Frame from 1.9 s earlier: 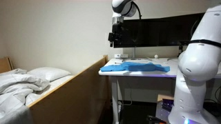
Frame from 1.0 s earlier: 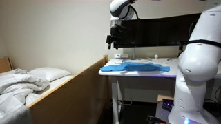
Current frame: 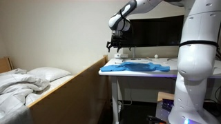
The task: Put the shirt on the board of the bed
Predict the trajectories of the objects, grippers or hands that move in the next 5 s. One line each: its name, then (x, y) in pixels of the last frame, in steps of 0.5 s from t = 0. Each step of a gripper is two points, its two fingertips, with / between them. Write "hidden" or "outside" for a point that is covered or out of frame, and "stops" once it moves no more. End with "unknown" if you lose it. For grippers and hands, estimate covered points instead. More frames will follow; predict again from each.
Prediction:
blue shirt: (135, 67) (135, 67) (135, 67) (135, 67) (135, 67) (135, 67) (135, 67) (135, 67) (135, 67) (133, 67) (127, 66)
gripper: (117, 53)/(109, 52) (121, 55)/(113, 55) (123, 58)/(115, 58) (124, 61)/(116, 62) (126, 64)/(118, 65) (128, 64)/(120, 66) (128, 67)/(120, 70) (126, 68)/(121, 69) (123, 69)/(122, 69) (122, 69)/(121, 69) (114, 60)/(114, 60)

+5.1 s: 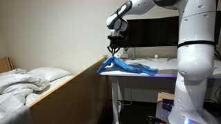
blue shirt: (125, 66) (117, 62) (110, 57) (100, 60) (90, 64) (82, 67) (80, 70) (78, 72) (80, 77) (85, 79) (86, 79)
gripper: (113, 57)/(113, 57) (110, 47)/(110, 47) (108, 36)/(108, 36) (102, 35)/(101, 35) (85, 40)/(85, 39) (67, 43)/(66, 43) (63, 50)/(62, 49) (67, 53)/(66, 53) (68, 57)/(66, 56) (73, 57)/(65, 55) (78, 52)/(68, 50)

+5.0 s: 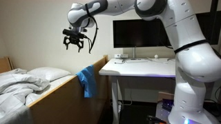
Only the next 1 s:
gripper: (78, 52)/(68, 50) (90, 46)/(80, 44) (105, 45)/(95, 44)

